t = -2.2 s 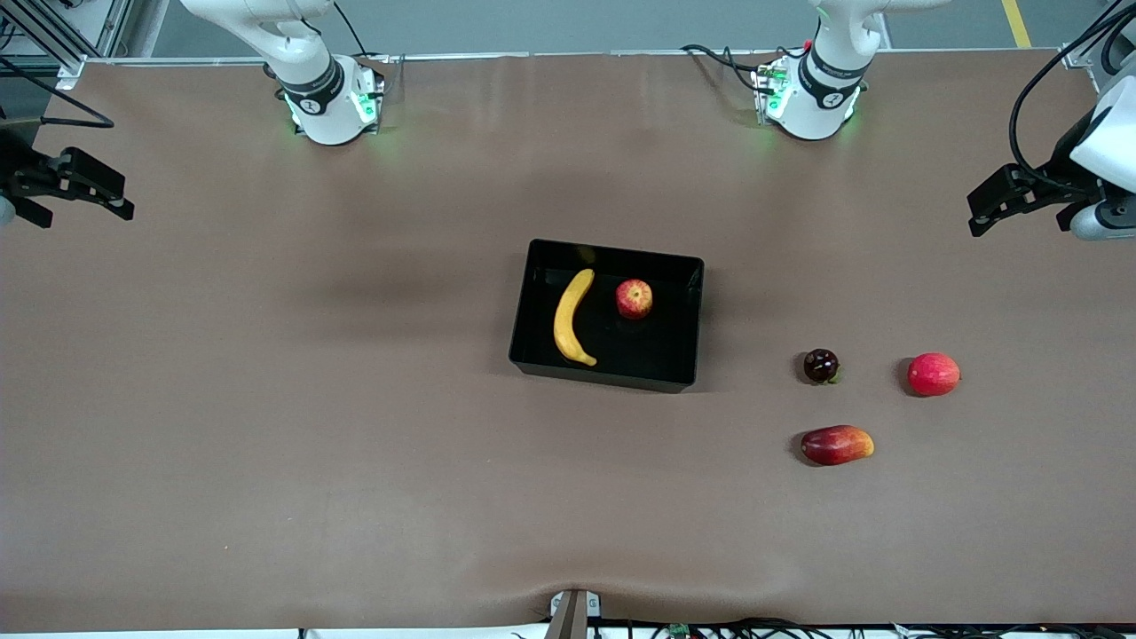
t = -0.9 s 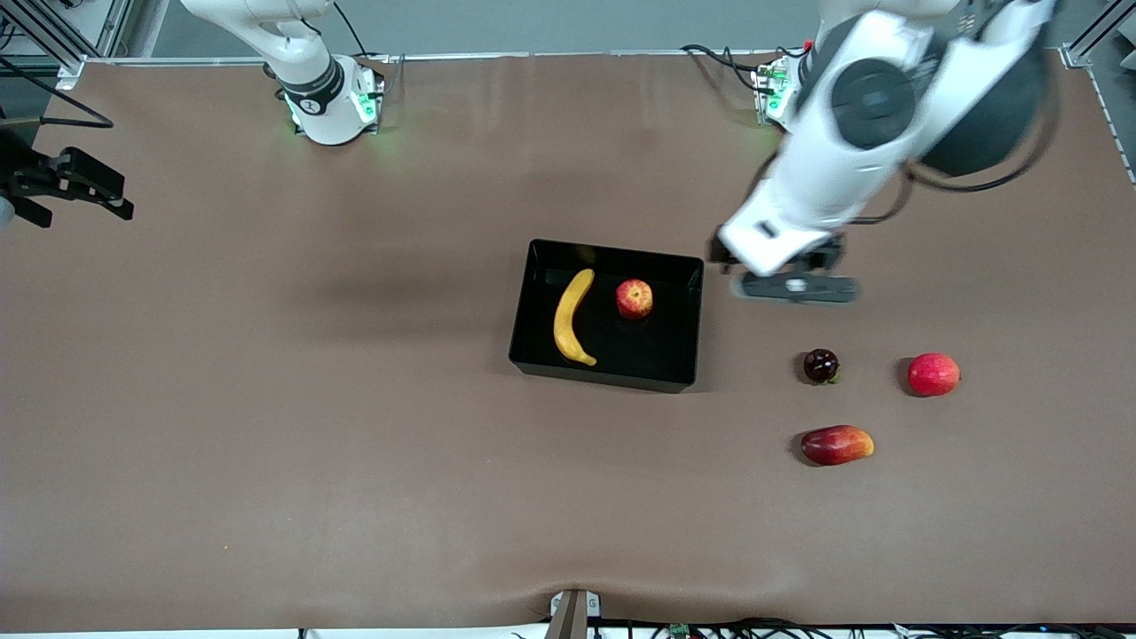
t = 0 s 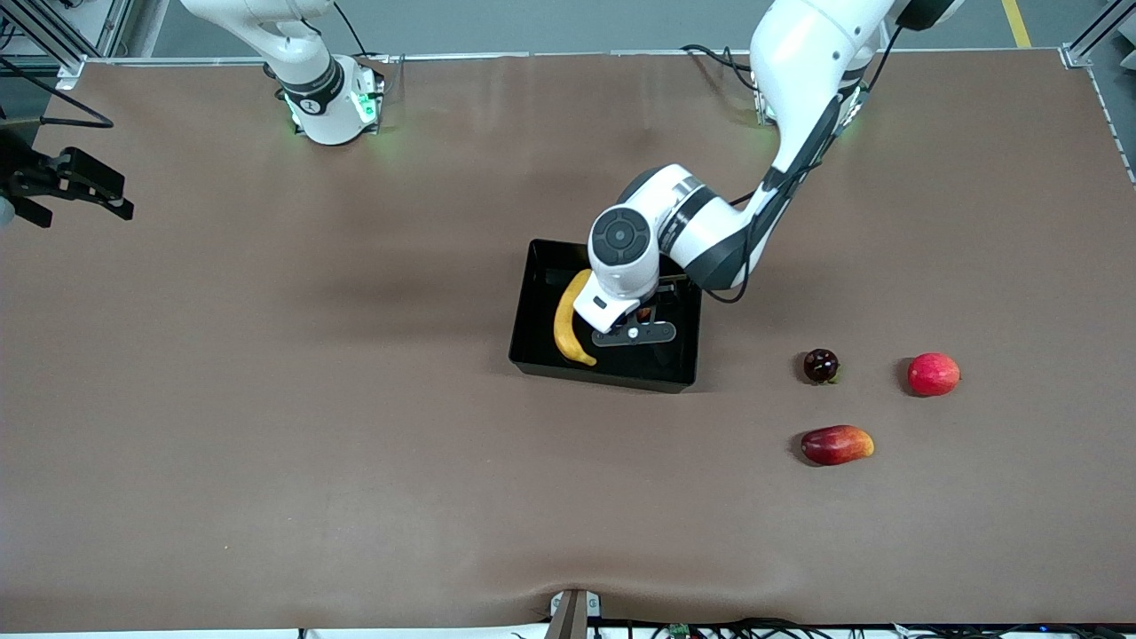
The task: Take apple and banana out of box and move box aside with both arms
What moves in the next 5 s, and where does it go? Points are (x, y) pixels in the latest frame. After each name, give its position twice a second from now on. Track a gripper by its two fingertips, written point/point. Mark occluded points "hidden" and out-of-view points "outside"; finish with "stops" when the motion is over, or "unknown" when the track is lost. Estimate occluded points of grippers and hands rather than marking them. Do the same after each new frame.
red-yellow apple: (634, 298) (634, 298) (649, 304) (705, 326) (778, 358) (829, 385) (881, 413) (896, 424) (910, 436) (924, 447) (925, 447)
robot's left gripper: (610, 308)/(658, 304) (609, 304)/(654, 300) (615, 308)/(649, 304) (679, 326)/(721, 321) (819, 363)/(861, 358) (852, 393)/(892, 390) (869, 409)/(908, 413) (913, 429)/(952, 439) (907, 442)/(950, 452) (875, 431)/(932, 442) (703, 375)/(760, 375)

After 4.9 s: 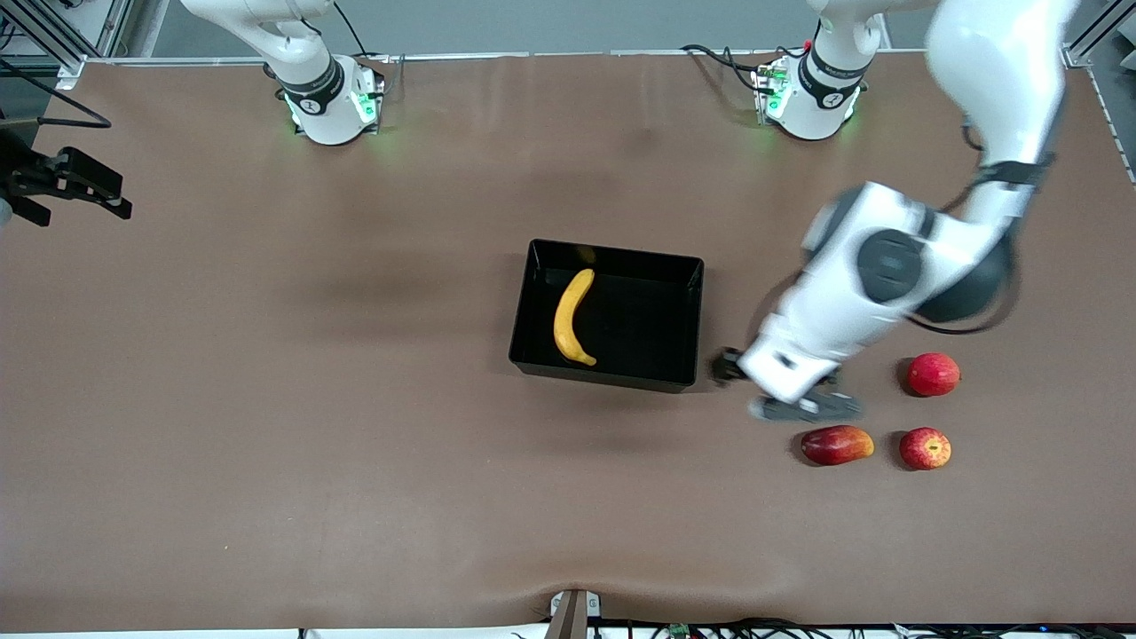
yellow banana: (572, 318) (572, 318) (572, 318) (572, 318) (572, 319) (580, 328) (606, 358) (655, 389) (772, 423) (892, 419) (890, 417)
black box: (607, 316) (607, 316) (607, 316) (607, 316) (607, 316) (608, 319) (611, 341) (614, 357) stops
robot's left gripper: (720, 382)/(778, 382) (605, 333)/(659, 332) (560, 329)/(608, 333) (548, 326)/(593, 333) (552, 326)/(590, 333) (559, 327)/(577, 331) (564, 349)/(583, 352) (625, 393)/(647, 396) (738, 424)/(762, 427) (857, 423)/(881, 429) (869, 413)/(889, 423)
robot's right gripper: (52, 219)/(127, 212) (52, 219)/(127, 212) (52, 219)/(127, 212) (52, 219)/(127, 212) (52, 219)/(127, 213) (53, 221)/(128, 214) (52, 221)/(127, 214) (81, 243)/(152, 236) (147, 273)/(210, 262) (275, 328)/(329, 309) (392, 365)/(441, 349)

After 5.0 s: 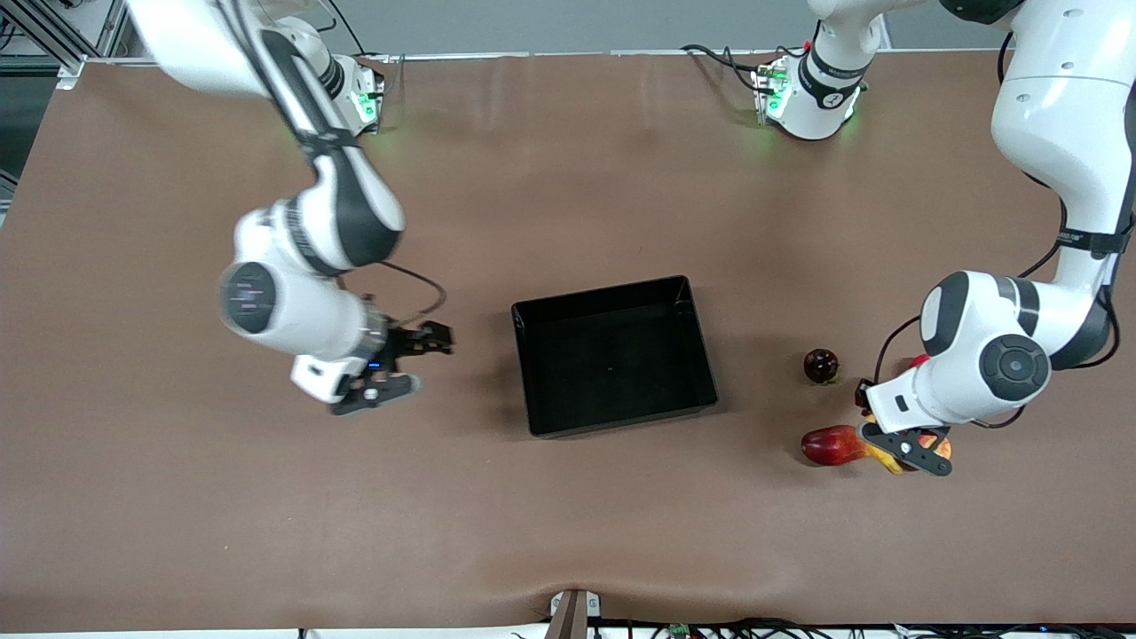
yellow banana: (889, 417) (880, 403) (871, 389) stops
black box: (614, 357) (614, 357) (614, 357) (615, 359) (552, 354) (413, 348) (316, 341) (256, 333) stops
robot's left gripper: (868, 412)/(888, 422) (862, 392)/(881, 401) (847, 380)/(865, 389) (851, 381)/(892, 401) (885, 383)/(943, 406) (873, 374)/(935, 395) (881, 349)/(947, 370) (881, 344)/(948, 364) (892, 340)/(963, 358) (928, 315)/(1006, 329) (960, 294)/(1044, 306)
robot's right gripper: (397, 365)/(446, 349) (476, 379)/(524, 369) (511, 381)/(543, 375) (529, 378)/(532, 378) (466, 360)/(469, 360) (312, 356)/(315, 356) (183, 340)/(186, 340) (166, 337)/(168, 337) (166, 338)/(182, 337) (102, 375)/(159, 363) (120, 369)/(185, 345)

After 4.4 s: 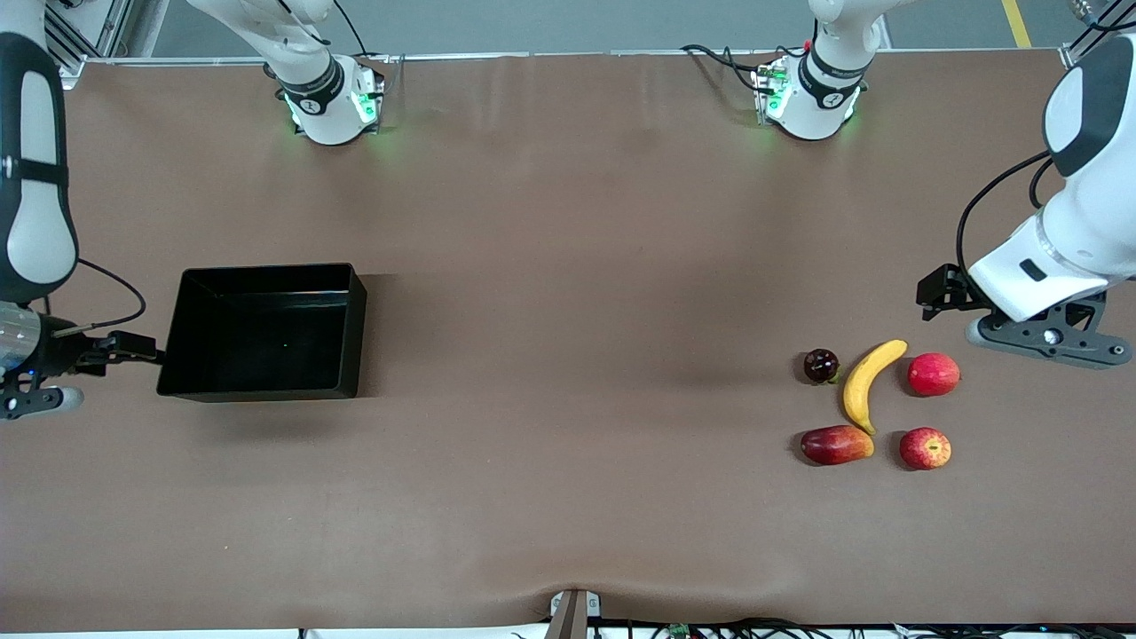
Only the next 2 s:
robot's left gripper: (927, 316)/(1003, 331) (956, 297)/(1039, 310) (981, 261)/(1067, 269) (958, 206)/(1038, 207) (962, 187)/(1042, 185)
robot's right gripper: (105, 370)/(159, 359) (120, 378)/(184, 354) (89, 258)/(162, 242) (82, 229)/(156, 215) (66, 228)/(141, 219)

